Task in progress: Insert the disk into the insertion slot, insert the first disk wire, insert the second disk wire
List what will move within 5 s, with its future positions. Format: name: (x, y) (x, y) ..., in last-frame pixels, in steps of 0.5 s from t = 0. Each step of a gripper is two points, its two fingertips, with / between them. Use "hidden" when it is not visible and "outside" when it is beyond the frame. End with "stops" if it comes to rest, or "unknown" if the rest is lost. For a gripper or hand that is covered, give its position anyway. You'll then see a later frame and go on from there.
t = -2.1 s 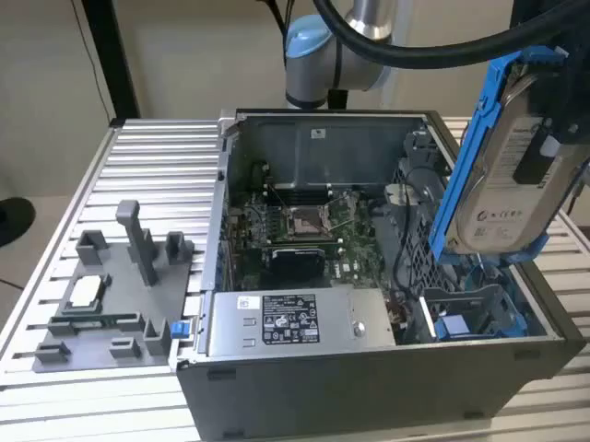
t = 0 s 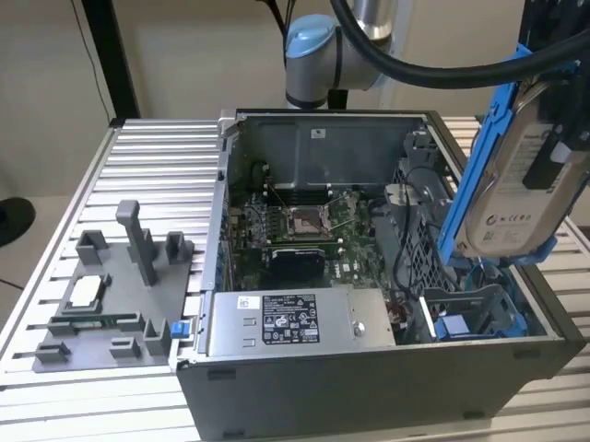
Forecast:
hard disk in blue caddy: (520, 164) (524, 165) (527, 167) (527, 169) (526, 171) (524, 174) (523, 177) (522, 180) (520, 185) (518, 191) (515, 197)
black two-finger gripper: (537, 188)/(528, 175) (540, 190)/(532, 177) (544, 192)/(535, 179) (544, 194)/(535, 181) (543, 196)/(534, 183) (541, 199)/(532, 186) (539, 202)/(531, 189) (538, 204)/(529, 192) (536, 209)/(528, 196) (533, 214)/(525, 201) (531, 219)/(522, 207)

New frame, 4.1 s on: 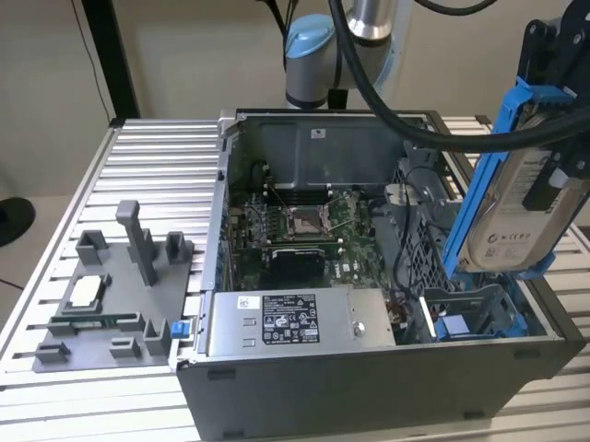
hard disk in blue caddy: (520, 186) (517, 192) (515, 198) (512, 205) (510, 211) (507, 216) (504, 221) (501, 227) (498, 232) (496, 235) (495, 236)
black two-finger gripper: (536, 210)/(527, 197) (533, 215)/(525, 202) (530, 221)/(522, 208) (527, 226)/(519, 213) (525, 231)/(516, 218) (521, 236)/(513, 223) (518, 240)/(510, 227) (515, 244)/(507, 231) (511, 249)/(504, 236) (509, 251)/(502, 238) (508, 253)/(501, 240)

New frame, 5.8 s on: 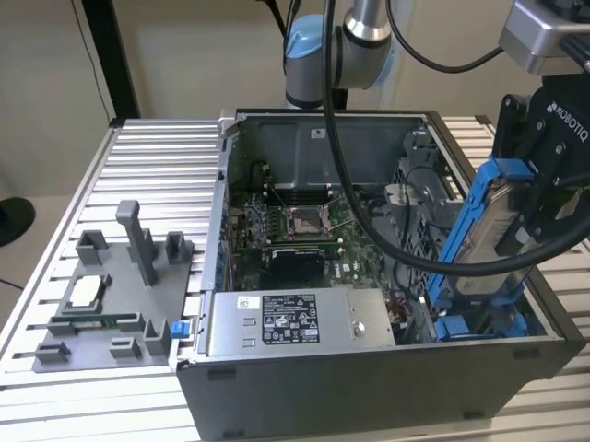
hard disk in blue caddy: (492, 239) (492, 240) (491, 241) (491, 243) (490, 244) (489, 247) (489, 250) (487, 252) (487, 252) (487, 252) (488, 247)
black two-finger gripper: (506, 255)/(499, 242) (506, 257)/(498, 244) (505, 258)/(498, 245) (504, 259)/(497, 247) (503, 261)/(496, 248) (503, 263)/(495, 250) (501, 265)/(494, 252) (500, 267)/(493, 254) (500, 268)/(492, 255) (500, 268)/(492, 255) (502, 263)/(495, 250)

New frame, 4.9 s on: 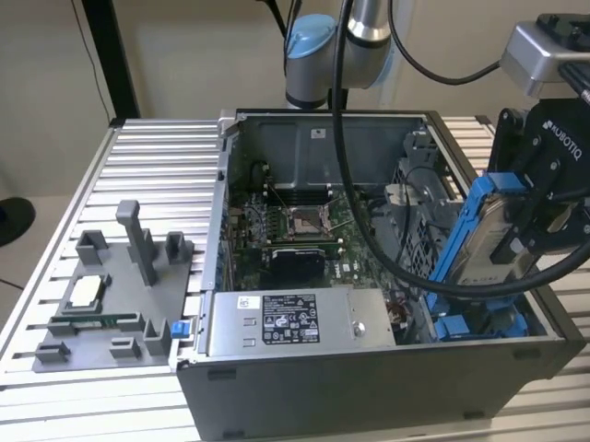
hard disk in blue caddy: (488, 248) (491, 244) (492, 245) (490, 251) (488, 254) (484, 259) (481, 266) (477, 272) (474, 278) stops
black two-finger gripper: (501, 263)/(494, 250) (505, 260)/(498, 247) (506, 262)/(499, 249) (504, 268)/(497, 255) (502, 269)/(495, 257) (498, 274)/(491, 262) (494, 280)/(487, 267) (490, 287)/(483, 274) (486, 293)/(479, 280) stops

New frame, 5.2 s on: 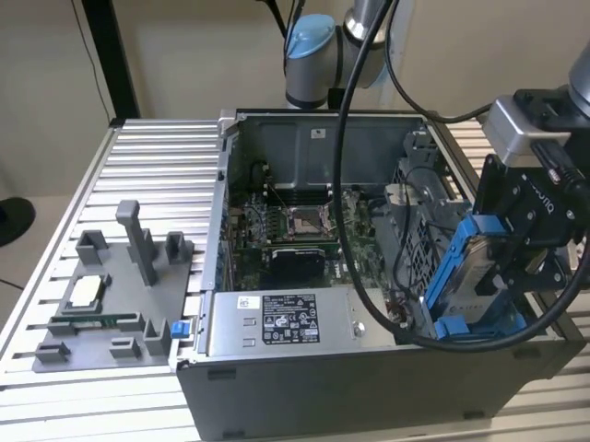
hard disk in blue caddy: (473, 281) (471, 292) (468, 304) (466, 315) stops
black two-finger gripper: (485, 295)/(478, 282) (492, 286)/(481, 264) (498, 277)/(483, 247) (505, 269)/(485, 229) (503, 269)/(482, 228) (501, 270)/(481, 229) (497, 272)/(478, 231) (492, 272)/(475, 234) (484, 269)/(468, 240) (481, 264)/(468, 232) (476, 259)/(467, 238)

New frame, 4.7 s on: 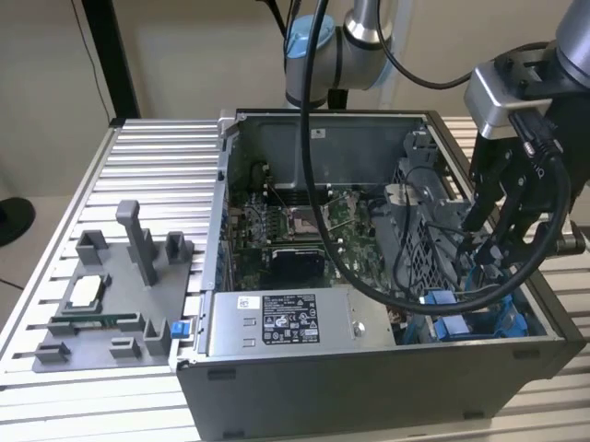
black two-finger gripper: (480, 262)/(468, 229) (473, 258)/(466, 244) (471, 255)/(466, 245) (469, 252)/(465, 243) (468, 248)/(464, 239) (467, 246)/(464, 237) (469, 245)/(465, 236) (471, 246)/(467, 236) (472, 249)/(467, 240) stops

